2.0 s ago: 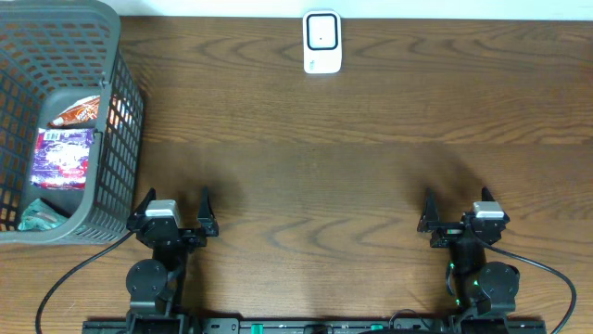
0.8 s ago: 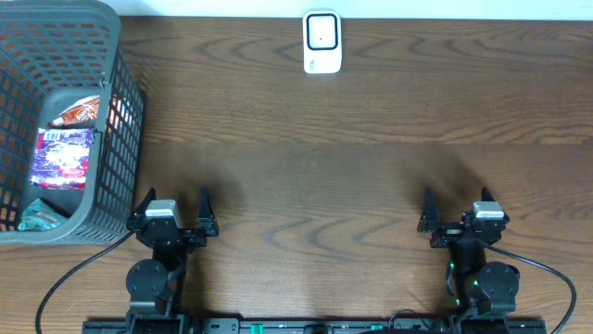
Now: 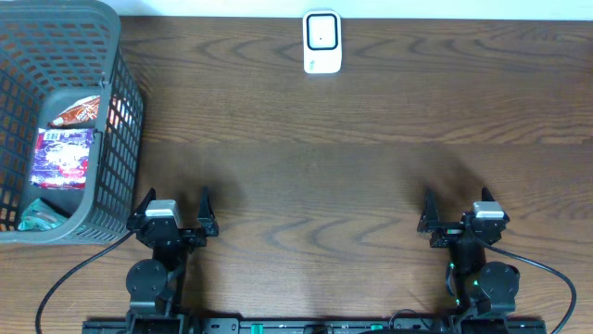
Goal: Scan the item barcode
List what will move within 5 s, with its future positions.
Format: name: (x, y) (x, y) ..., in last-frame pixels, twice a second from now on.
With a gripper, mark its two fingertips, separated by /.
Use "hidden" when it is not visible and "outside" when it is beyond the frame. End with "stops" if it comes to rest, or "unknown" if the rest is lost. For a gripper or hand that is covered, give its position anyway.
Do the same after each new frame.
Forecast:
robot's left gripper: (158, 190)/(206, 190) (167, 189)/(214, 191) (190, 182)/(233, 196) (189, 180)/(233, 195) (184, 179)/(229, 193) (156, 137)/(209, 145) (11, 36)/(77, 21) outside/(43, 93) (49, 175)/(95, 158) (85, 183)/(104, 177) (73, 159)/(78, 157)

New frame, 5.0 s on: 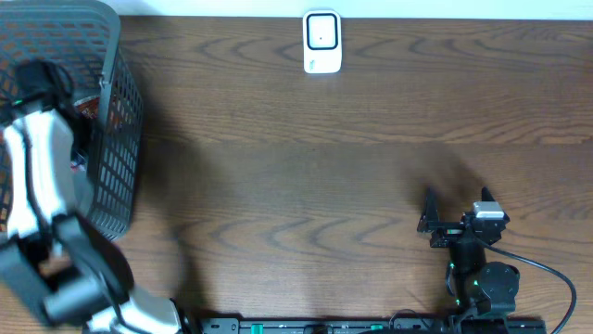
purple and red packet: (59, 148) (27, 38) (210, 63) (304, 125) (353, 170) (362, 174) stops
robot's left gripper: (73, 159)/(78, 157) (67, 63)/(74, 58) (242, 90)/(250, 90) (306, 145)/(313, 144) (299, 136)/(330, 129) (167, 117)/(208, 94) (162, 121)/(202, 97) stops
robot's right gripper: (430, 189)/(481, 189) (430, 189)/(481, 189) (430, 189)/(481, 189) (430, 189)/(481, 189) (430, 189)/(481, 189) (430, 189)/(481, 188) (413, 203)/(447, 177) (399, 167)/(442, 162) (375, 169)/(409, 172) (386, 171)/(424, 176) (372, 182)/(396, 191)

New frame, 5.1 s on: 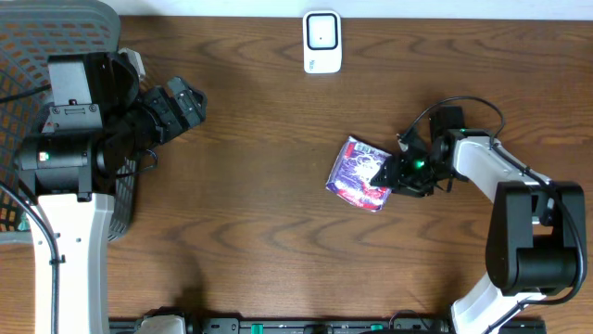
purple and red packet: (363, 173) (429, 141) (431, 138) (404, 139) (377, 141) (372, 142) (342, 68) (332, 12) (416, 34) (535, 82) (531, 82)
robot's right gripper: (374, 182)/(388, 188) (448, 142)/(448, 142) (440, 146)/(447, 145) (325, 117)/(366, 109) (392, 123)/(431, 117) (385, 148)/(395, 147) (353, 108)/(354, 108) (329, 22)/(330, 23) (449, 46)/(450, 47) (556, 96)/(556, 97) (494, 41)/(499, 66)

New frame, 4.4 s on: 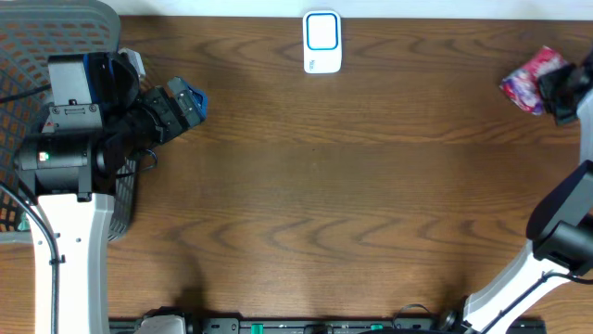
robot's left gripper: (162, 120)/(202, 97) (162, 120)/(202, 97) (162, 121)/(202, 97) (162, 120)/(202, 97) (161, 118)/(202, 95) (170, 121)/(206, 92) (65, 81)/(102, 42) outside/(18, 146) (23, 227)/(50, 189) (37, 233)/(61, 198) (57, 230)/(72, 209)
robot's right gripper: (551, 97)/(551, 98) (503, 46)/(506, 70) (384, 61)/(411, 83) (332, 116)/(373, 122) stops

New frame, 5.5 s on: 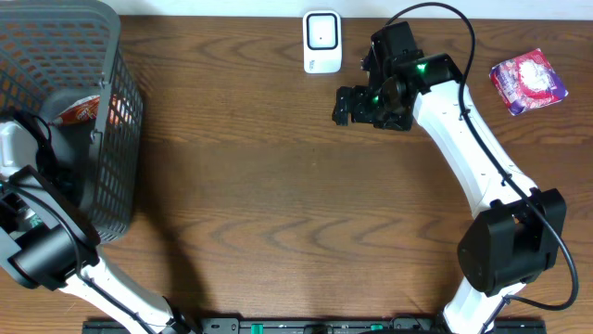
small teal packet: (41, 217) (52, 140) (175, 138) (274, 138) (284, 151) (294, 164) (297, 168) (301, 173) (306, 88) (316, 31) (362, 30)
robot's left gripper: (69, 222)/(71, 219) (10, 106)/(11, 102) (201, 87)/(205, 85) (273, 131)/(294, 129) (222, 107)/(252, 98) (78, 122)/(116, 85) (72, 130)/(110, 91) stops
robot's right gripper: (335, 116)/(377, 121) (335, 116)/(377, 121) (335, 116)/(377, 121) (335, 116)/(377, 121) (332, 116)/(374, 120) (305, 133)/(339, 140) (285, 158)/(312, 165) (302, 171)/(303, 171) (306, 93)/(308, 93) (324, 31)/(326, 32) (326, 18)/(328, 18)

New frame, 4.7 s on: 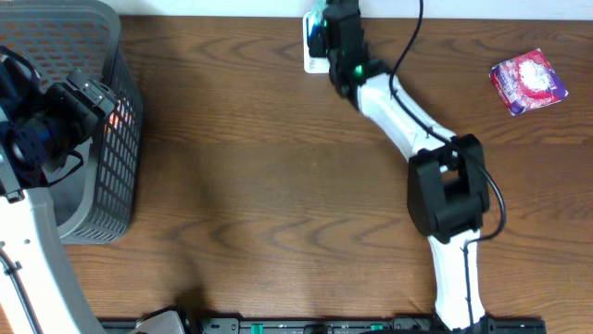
purple and red packet: (528, 82) (529, 82) (530, 82) (537, 85) (547, 89) (554, 92) stops
small teal packet: (321, 14) (390, 41) (460, 69) (485, 81) (498, 89) (510, 96) stops
robot's left gripper: (73, 130)/(110, 91) (73, 130)/(110, 91) (73, 130)/(110, 91) (73, 130)/(110, 91) (73, 130)/(110, 91) (73, 130)/(110, 91) (73, 130)/(110, 91) (77, 127)/(109, 85) (71, 75)/(100, 36) outside/(9, 61) (12, 136)/(30, 92)
robot's right gripper: (326, 22)/(328, 22) (338, 22)/(340, 22) (464, 56)/(466, 56) (491, 84)/(492, 85) (511, 68)/(545, 75) (443, 2)/(484, 13) (408, 11)/(444, 20) stops

